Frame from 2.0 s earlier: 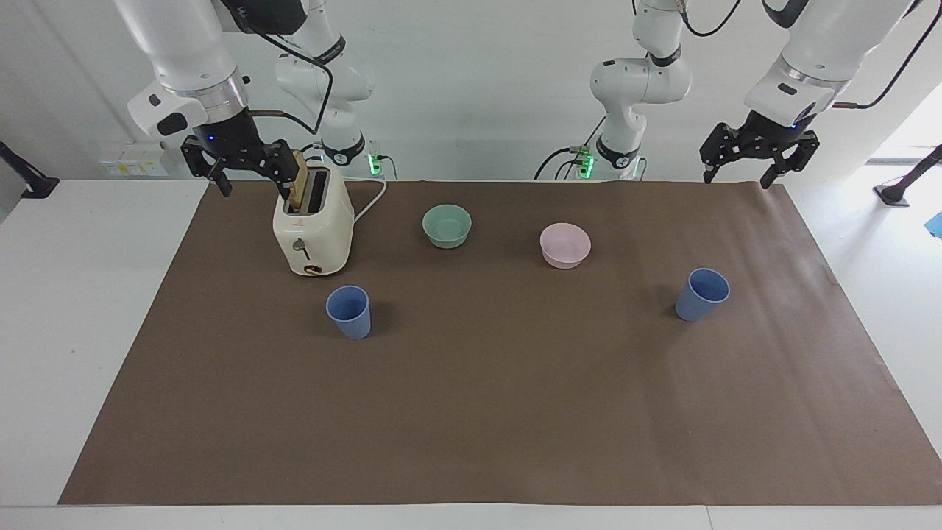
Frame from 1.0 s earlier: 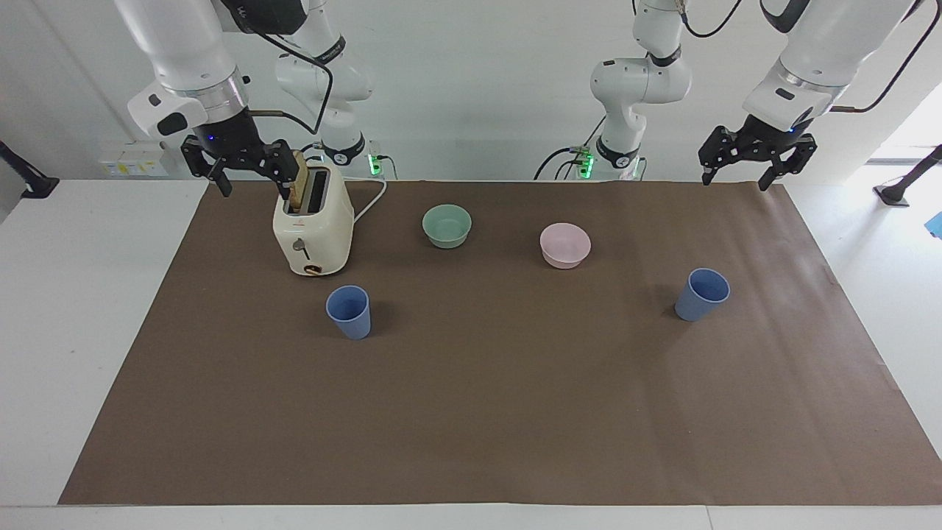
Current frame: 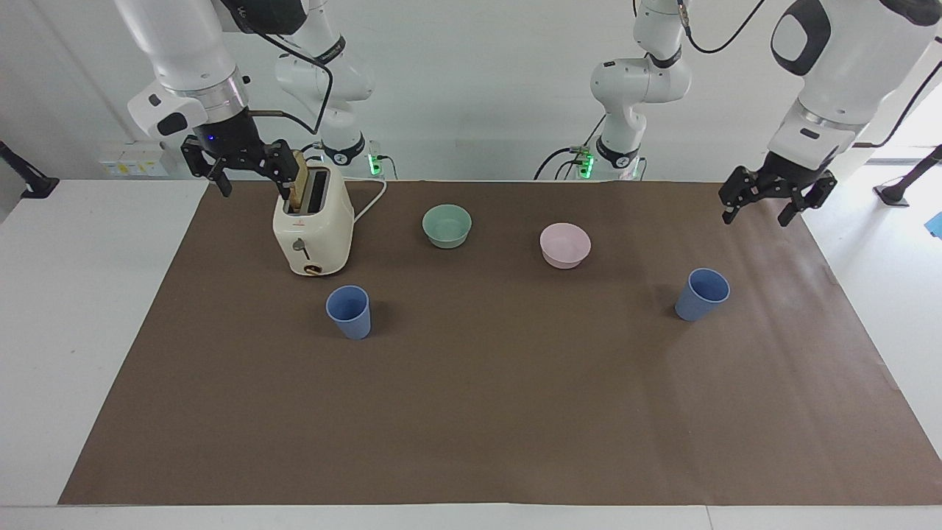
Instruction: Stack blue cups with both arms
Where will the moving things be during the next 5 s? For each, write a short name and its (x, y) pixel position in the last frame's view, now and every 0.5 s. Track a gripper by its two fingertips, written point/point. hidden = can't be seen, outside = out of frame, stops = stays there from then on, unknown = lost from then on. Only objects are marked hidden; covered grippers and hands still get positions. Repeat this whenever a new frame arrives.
blue cup: (702, 294) (702, 294) (702, 294) (702, 294) (701, 295) (706, 297) (671, 288) (527, 297) (517, 305) stops
robot's left gripper: (731, 223)/(782, 224) (730, 278)/(774, 277) (711, 289)/(752, 287) (711, 293)/(751, 292) (715, 295)/(729, 295) (727, 292)/(729, 292) (611, 274)/(613, 274) (544, 293)/(546, 293) (530, 303)/(532, 302) (528, 304)/(532, 304) (528, 308)/(563, 302)

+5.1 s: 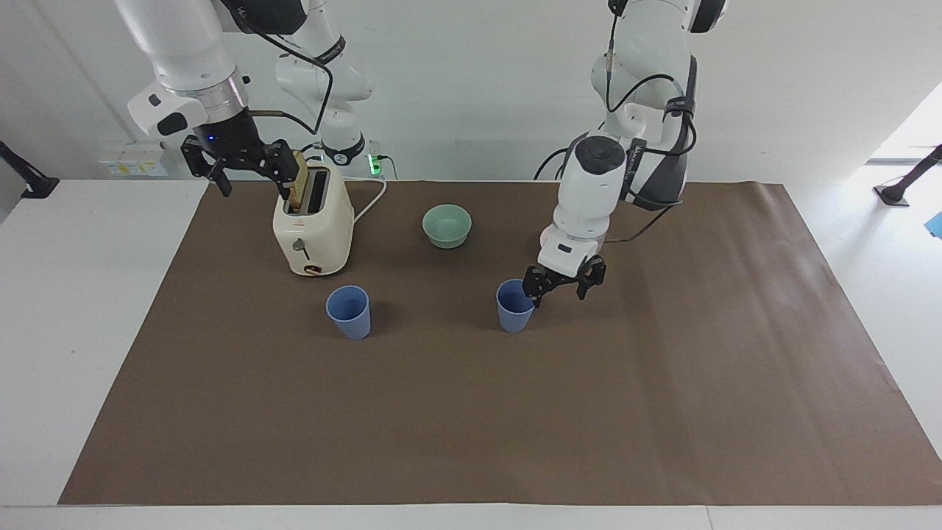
blue cup: (349, 312) (349, 312) (349, 312) (349, 312) (349, 312) (349, 312) (351, 313) (363, 305) (407, 285) (485, 273) (508, 275)
robot's left gripper: (536, 306)/(576, 299) (630, 278)/(677, 278) (669, 242)/(719, 245) (700, 229)/(751, 232) (711, 200)/(764, 204) (708, 189)/(761, 193) (709, 184)/(761, 188) stops
robot's right gripper: (230, 193)/(284, 196) (240, 199)/(293, 200) (265, 246)/(313, 246) (289, 286)/(334, 285) (301, 309)/(344, 307) (311, 316)/(342, 312) (328, 316)/(330, 316) (342, 304)/(344, 304) (403, 273)/(405, 273) (468, 263)/(470, 263) (493, 274)/(495, 274)

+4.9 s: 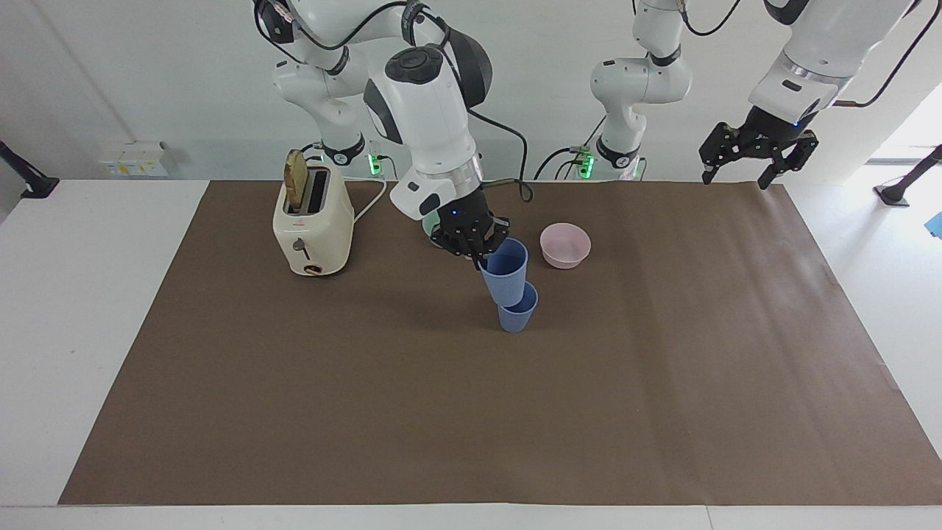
blue cup: (505, 272) (517, 284) (517, 286) (517, 287) (517, 286) (517, 288) (521, 294) stops
robot's right gripper: (490, 270)/(492, 269) (492, 281)/(495, 281) (494, 283)/(496, 283) (494, 283)/(496, 282) (493, 281)/(495, 281) (494, 282)/(496, 282) (487, 288)/(500, 288) (479, 289)/(509, 287) (438, 293)/(483, 293) (342, 280)/(392, 277) (271, 242)/(326, 241)

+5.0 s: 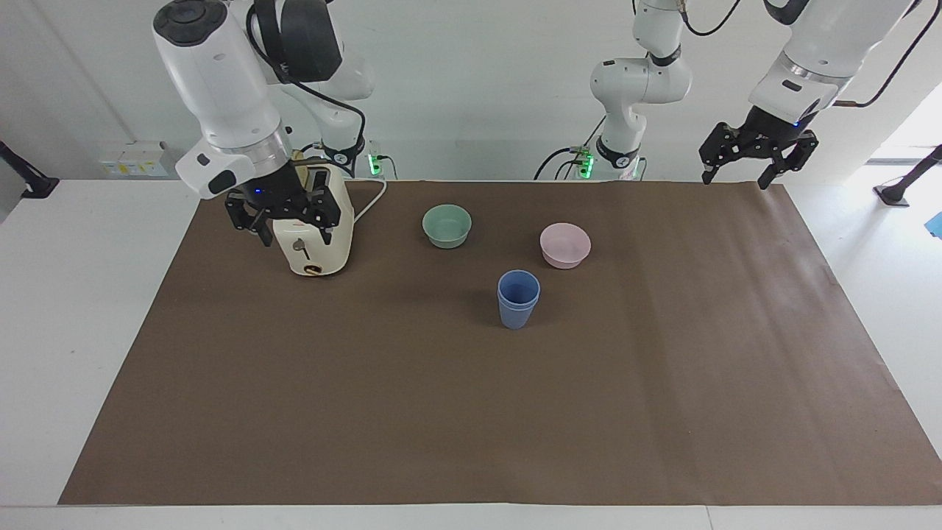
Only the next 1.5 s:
robot's left gripper: (709, 181)/(761, 185) (709, 181)/(761, 185) (709, 181)/(761, 185) (711, 160)/(765, 165)
robot's right gripper: (269, 242)/(324, 240) (228, 213)/(285, 213) (235, 190)/(292, 190) (245, 189)/(301, 188)

